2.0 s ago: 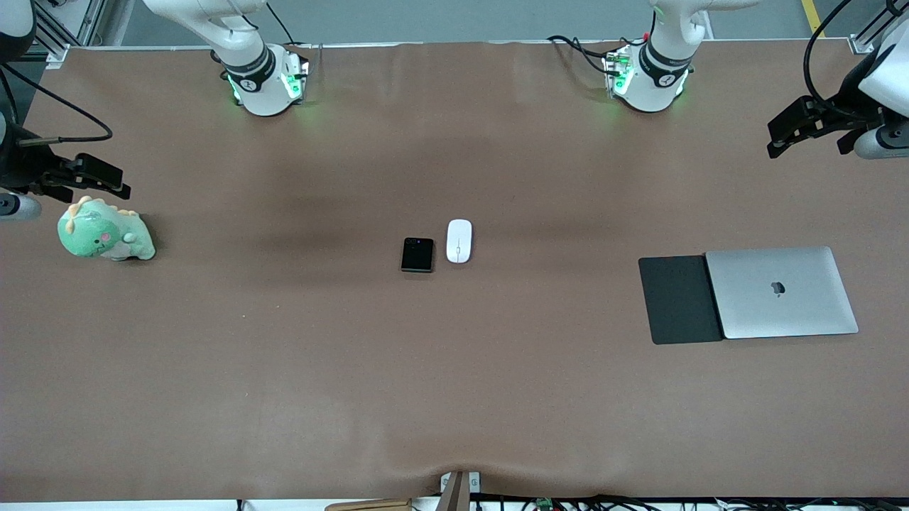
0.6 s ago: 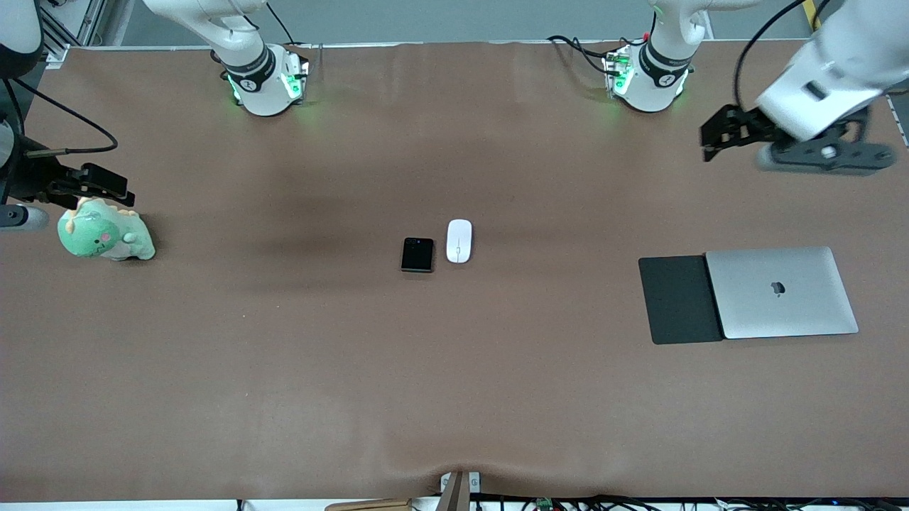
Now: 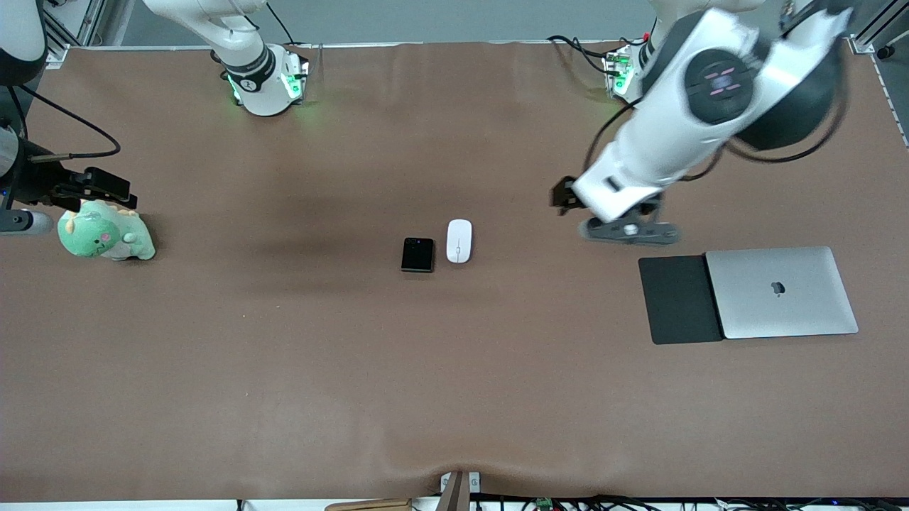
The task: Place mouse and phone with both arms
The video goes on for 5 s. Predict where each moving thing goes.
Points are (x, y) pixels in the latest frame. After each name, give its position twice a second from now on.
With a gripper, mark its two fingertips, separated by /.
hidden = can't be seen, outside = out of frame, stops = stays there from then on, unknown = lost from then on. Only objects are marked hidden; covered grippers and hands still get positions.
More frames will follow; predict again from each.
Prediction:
white computer mouse: (459, 241) (459, 241) (459, 241) (459, 241) (459, 242) (460, 243) (468, 250) (483, 261) hidden hidden (677, 305)
robot's left gripper: (562, 211)/(613, 215) (465, 230)/(508, 231) (439, 232)/(477, 233) (438, 236)/(474, 235) (443, 236)/(477, 234) (447, 237)/(472, 235) (449, 243)/(473, 242) (491, 262)/(518, 260) (573, 290)/(601, 290) (647, 304)/(675, 304) (662, 301)/(688, 300)
robot's right gripper: (83, 207)/(134, 204) (94, 213)/(145, 209) (157, 230)/(204, 222) (235, 256)/(278, 251) (282, 261)/(324, 260) (312, 267)/(352, 265) (341, 274)/(380, 272) (381, 276)/(419, 274) (398, 265)/(434, 263) stops

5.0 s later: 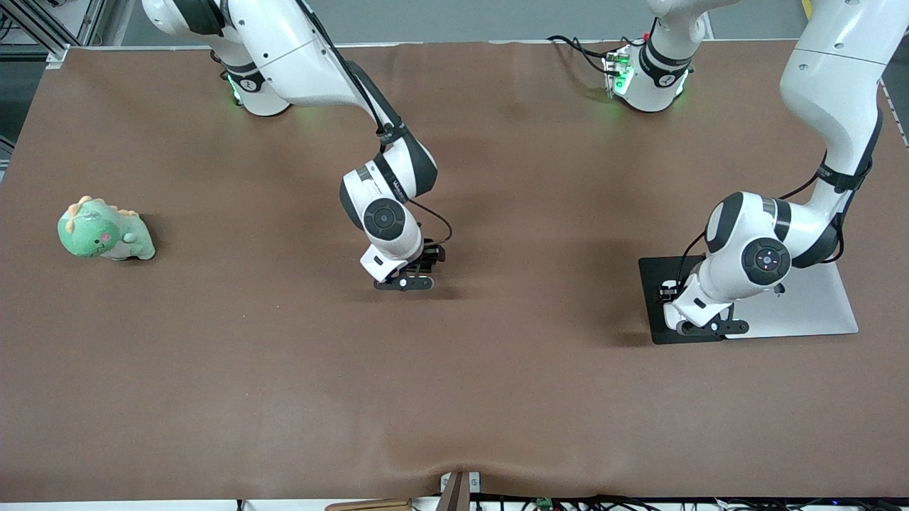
small black phone: (418, 255) (418, 255) (421, 256) (387, 264) (327, 266) (262, 265) (205, 264) (162, 261) (142, 261) (145, 263) (162, 265)
robot's left gripper: (662, 301)/(688, 300) (668, 300)/(693, 299) (674, 299)/(700, 298) (668, 300)/(694, 299) (670, 307)/(709, 306) (706, 302)/(754, 299) (734, 282)/(788, 276) (749, 242)/(808, 234) (743, 218)/(803, 210) (738, 212)/(797, 205) (734, 208)/(794, 201)
robot's right gripper: (398, 260)/(434, 260) (399, 262)/(435, 262) (408, 261)/(437, 263) (380, 273)/(411, 277) (311, 275)/(344, 282) (242, 276)/(275, 281) (188, 275)/(220, 278) (147, 274)/(178, 274) (126, 271)/(157, 272) (128, 272)/(159, 273) (147, 272)/(176, 274)

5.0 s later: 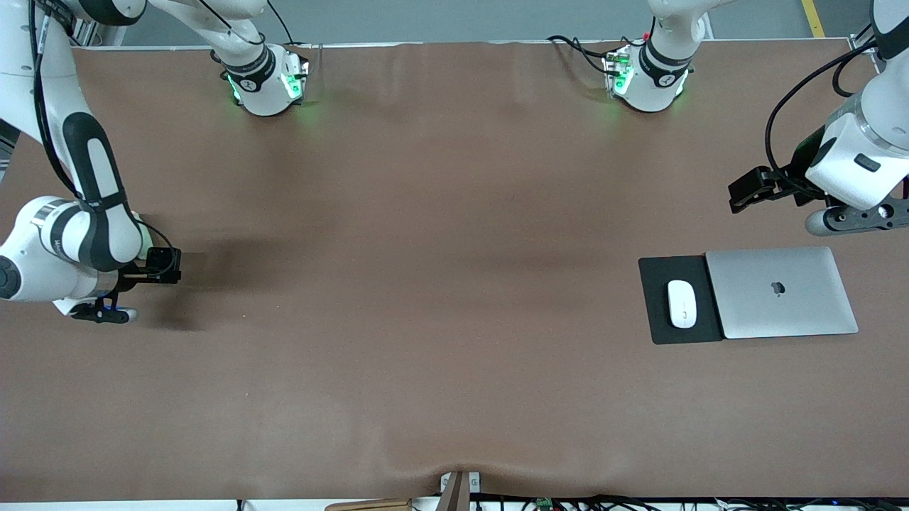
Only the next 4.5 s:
robot's left gripper: (735, 208)/(794, 201) (736, 205)/(796, 198) (741, 196)/(803, 188) (741, 192)/(803, 185) (725, 181)/(788, 173) (750, 160)/(813, 152) (750, 155)/(812, 149) stops
robot's right gripper: (148, 273)/(177, 275) (156, 278)/(185, 282) (148, 286)/(184, 289) (143, 280)/(185, 284) (82, 243)/(132, 245) (60, 211)/(113, 213) (73, 194)/(126, 197) stops

